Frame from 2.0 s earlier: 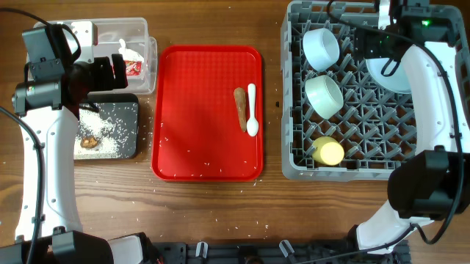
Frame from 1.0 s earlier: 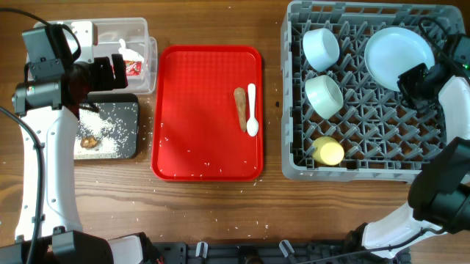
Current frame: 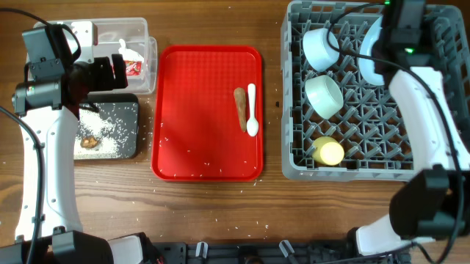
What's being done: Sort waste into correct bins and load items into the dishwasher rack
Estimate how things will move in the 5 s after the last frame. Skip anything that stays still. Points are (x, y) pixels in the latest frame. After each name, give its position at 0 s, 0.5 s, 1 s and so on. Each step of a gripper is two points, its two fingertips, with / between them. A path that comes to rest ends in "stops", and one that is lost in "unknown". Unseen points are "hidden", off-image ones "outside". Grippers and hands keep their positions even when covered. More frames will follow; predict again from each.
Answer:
light blue plate: (382, 50) (369, 48) (370, 49) (370, 49) (370, 49) (370, 49) (370, 49) (370, 49) (370, 49) hidden hidden
brown carrot: (240, 109) (240, 109) (240, 109) (240, 109) (240, 109) (237, 108) (231, 107) (189, 111) (91, 127) (93, 129) (94, 130)
robot's left gripper: (83, 67)/(124, 65) (83, 67)/(124, 65) (83, 67)/(124, 65) (79, 56)/(121, 55) (170, 62)/(205, 70) (232, 93)/(260, 91) (229, 101)/(242, 98) (178, 84)/(185, 81) (69, 127)/(72, 120) (78, 138)/(88, 114) (86, 112)/(109, 84)
robot's right gripper: (421, 34)/(421, 34) (372, 41)/(402, 29) (339, 29)/(385, 25) (247, 67)/(280, 63) (297, 56)/(334, 60) (338, 60)/(377, 70) (338, 60)/(377, 70) (340, 58)/(380, 66) (340, 57)/(380, 66) (337, 59)/(377, 68) (252, 69)/(289, 64)

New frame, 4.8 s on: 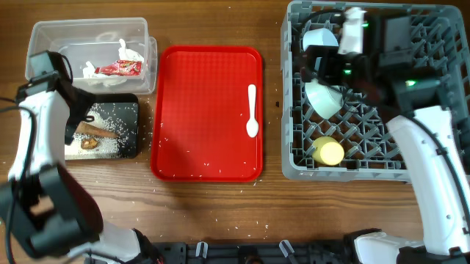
white plastic spoon: (252, 111) (252, 111) (252, 111) (252, 111) (251, 112) (251, 115) (251, 124) (253, 88) (191, 56) (194, 57) (197, 58)
robot's left gripper: (67, 136)/(84, 107) (134, 98)/(163, 76) (122, 86)/(155, 65) (88, 90)/(118, 63) stops
robot's right gripper: (293, 58)/(332, 59) (235, 80)/(267, 75) (214, 115)/(241, 108) (231, 126)/(256, 119) (235, 129)/(259, 123) (244, 129)/(256, 126) (250, 127)/(251, 127) (253, 92)/(255, 92) (302, 74)/(305, 74) (214, 63)/(234, 61) (200, 54)/(220, 44)

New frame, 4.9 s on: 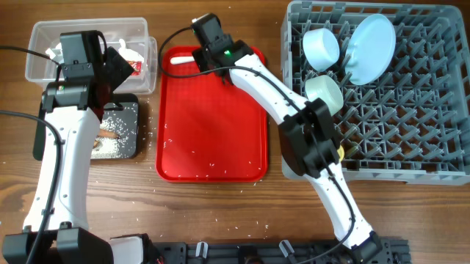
white plastic spoon: (197, 58) (197, 61) (196, 65) (196, 68) (194, 71) (190, 72) (170, 83) hidden hidden hidden hidden
robot's right gripper: (202, 56)/(222, 46) (194, 55)/(214, 49) (194, 56)/(212, 52) (194, 78)/(213, 74) (196, 82)/(210, 81) (200, 83)/(203, 83) (189, 85)/(202, 84) (164, 101)/(180, 98) (167, 93)/(180, 92) (165, 97)/(173, 96) (168, 97)/(171, 97)

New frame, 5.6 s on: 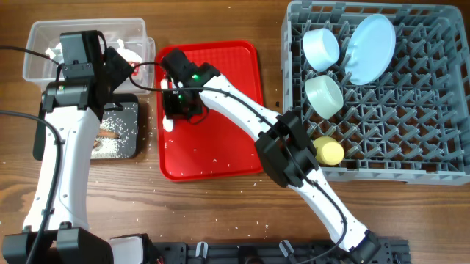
robot's left gripper: (88, 90)/(117, 63) (88, 90)/(117, 63) (88, 90)/(117, 63) (88, 90)/(117, 63) (17, 107)/(43, 67) outside/(17, 96) outside/(18, 97) outside/(20, 98) outside/(22, 102) stops
robot's right gripper: (169, 119)/(172, 119) (178, 120)/(179, 120) (172, 111)/(183, 111) (174, 116)/(187, 113) (169, 125)/(185, 120) (166, 125)/(184, 117) (159, 120)/(181, 112) (159, 119)/(180, 111) (161, 127)/(180, 121) (170, 131)/(177, 129) (180, 129)/(181, 129)

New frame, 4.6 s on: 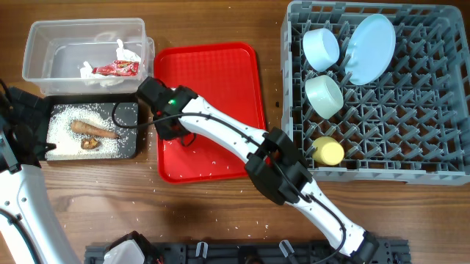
robot's left gripper: (1, 146)/(23, 103) (12, 140)/(34, 98) (85, 98)/(112, 69) (99, 89)/(128, 65) stops
robot's right gripper: (172, 133)/(177, 131) (186, 123)/(187, 122) (261, 61)/(262, 61) (299, 79)/(301, 79) (289, 80)/(314, 80) (296, 70)/(339, 72) (295, 62)/(337, 60) (286, 39)/(328, 31) (297, 20)/(344, 4) (335, 88)/(385, 77) (332, 127)/(375, 120)

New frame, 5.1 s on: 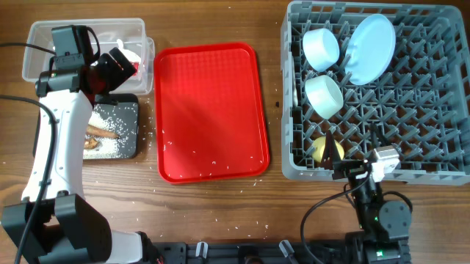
robot's left gripper: (99, 89)/(128, 65) (99, 89)/(128, 65) (99, 89)/(128, 65) (107, 76)/(140, 54) (101, 87)/(140, 70) (114, 130)/(148, 122) (111, 141)/(144, 133) (115, 144)/(148, 136) stops
robot's right gripper: (329, 131)/(370, 124) (325, 137)/(362, 132) stops

